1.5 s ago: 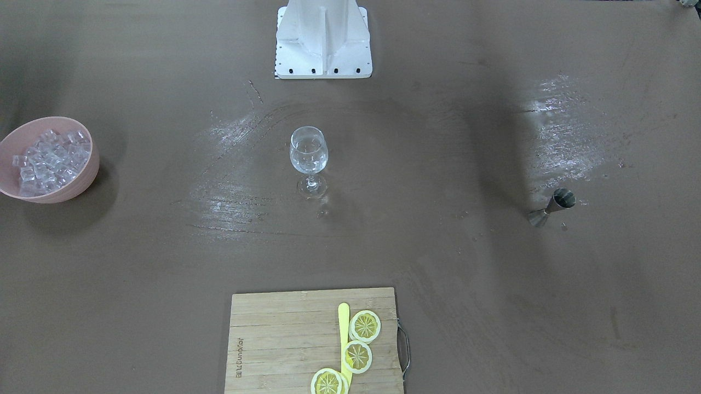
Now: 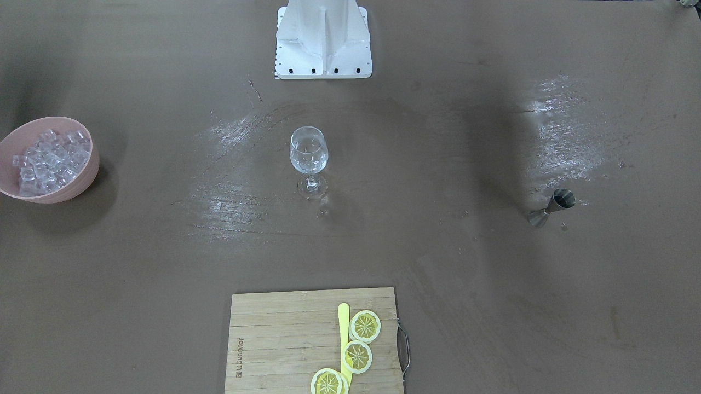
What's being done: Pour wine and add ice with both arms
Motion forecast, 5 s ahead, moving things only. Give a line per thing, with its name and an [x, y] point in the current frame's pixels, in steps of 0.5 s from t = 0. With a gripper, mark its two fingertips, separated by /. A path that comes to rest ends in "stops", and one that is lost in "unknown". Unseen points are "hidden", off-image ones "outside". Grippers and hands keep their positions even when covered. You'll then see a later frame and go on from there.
robot's left gripper: outside outside outside outside/[688, 162] [697, 188]/[646, 170] [635, 188]/[591, 173] [598, 184]/[557, 173] [590, 194]/[548, 187] [580, 211]/[539, 205] [572, 214]/[532, 208] [563, 213]/[528, 206]

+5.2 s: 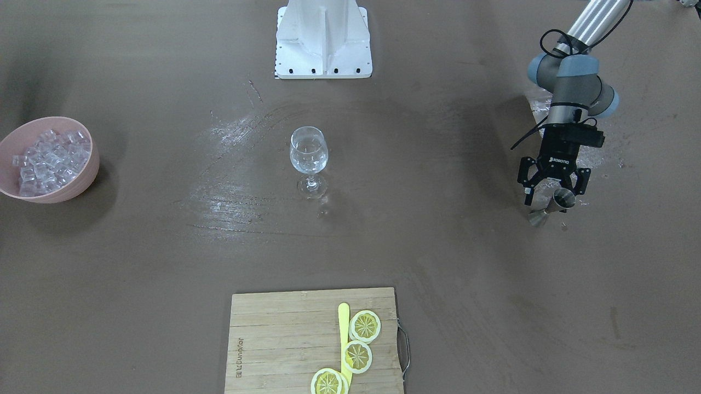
steel jigger: [552, 207] [552, 207] [552, 207] [552, 207] [552, 207] [552, 207] [552, 207] [552, 207] [548, 207] [544, 208] [526, 203]
robot's left gripper: [561, 213]/[529, 207] [562, 214]/[530, 207] [556, 216]/[527, 210] [553, 217]/[525, 212] [556, 217]/[528, 211] [560, 217]/[532, 211] [559, 218]/[531, 212] [560, 221]/[535, 215] [552, 221]/[543, 219] [546, 222]/[538, 220] [525, 219]/[516, 216]

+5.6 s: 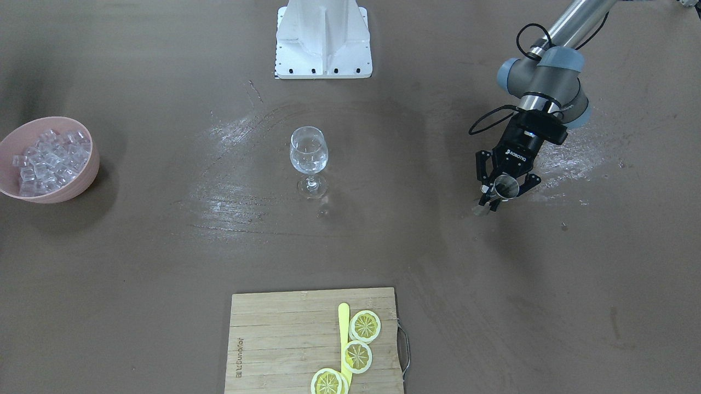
steel jigger: [496, 195] [460, 176] [424, 157] [388, 141] [357, 129] [353, 127] [350, 125] [345, 123] [336, 120] stops
robot's left gripper: [491, 212]/[482, 207] [460, 199]/[452, 194] [425, 175]/[418, 169] [385, 164]/[380, 157] [355, 146]/[350, 139] [351, 141]/[347, 135] [353, 142]/[349, 136] [356, 139]/[352, 132] [346, 132]/[343, 126] [340, 137]/[336, 131] [345, 140]/[342, 134]

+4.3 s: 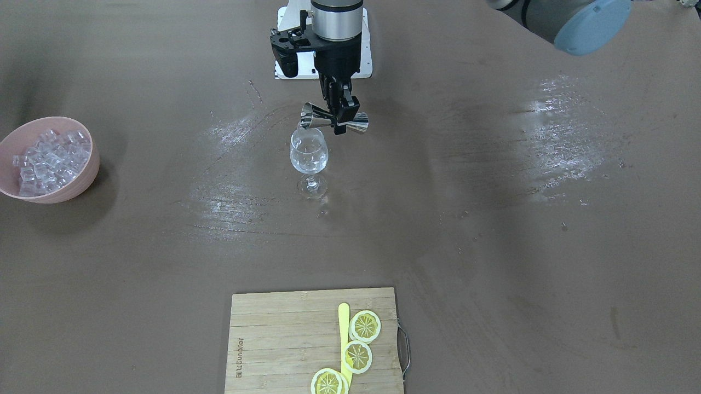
steel jigger: [332, 119] [336, 120] [340, 121] [344, 121] [348, 121] [352, 121] [353, 120] [350, 117] [348, 114] [349, 112] [375, 131]
robot's left gripper: [340, 135]/[336, 129] [342, 139]/[339, 133] [350, 141]/[347, 135] [353, 138]/[350, 132] [357, 140]/[353, 134] [364, 139]/[361, 133] [361, 134]/[358, 129] [361, 131]/[359, 127] [360, 129]/[357, 124] [360, 127]/[357, 123] [383, 148]/[378, 143]

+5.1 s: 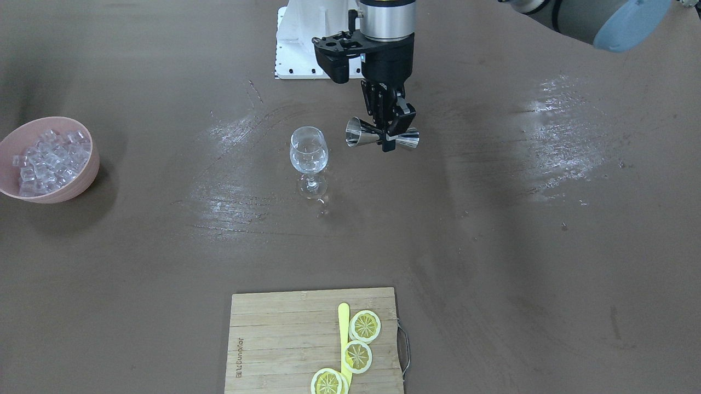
steel jigger: [380, 135] [433, 161] [472, 171] [509, 183] [552, 205] [565, 211] [557, 208] [550, 204] stops
robot's left gripper: [390, 152]/[385, 147] [448, 181]/[439, 175] [473, 186]/[464, 180] [506, 201]/[496, 196] [551, 228]/[540, 224] [565, 226]/[555, 224] [554, 220]/[544, 218] [547, 218]/[538, 216] [543, 216]/[534, 214] [543, 215]/[533, 212] [557, 210]/[523, 200]

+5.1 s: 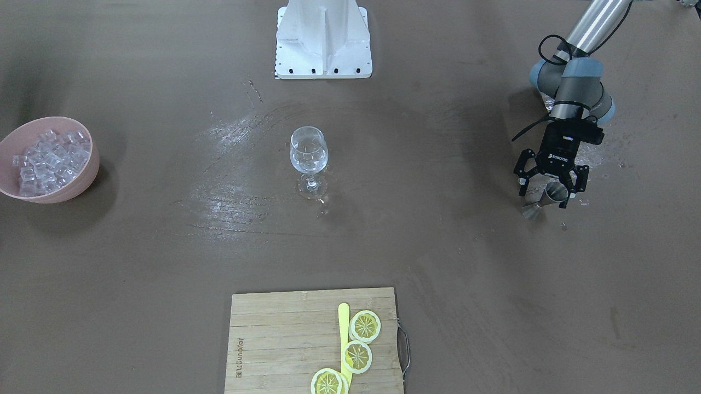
robot's left gripper: [560, 209]/[522, 198] [563, 205]/[525, 193] [579, 184]/[542, 171] [580, 168]/[546, 152] [588, 189]/[551, 172] [656, 211]/[614, 191] outside/[678, 186] outside outside outside outside
robot's right gripper: outside outside outside outside outside outside outside outside outside outside [6, 154]/outside

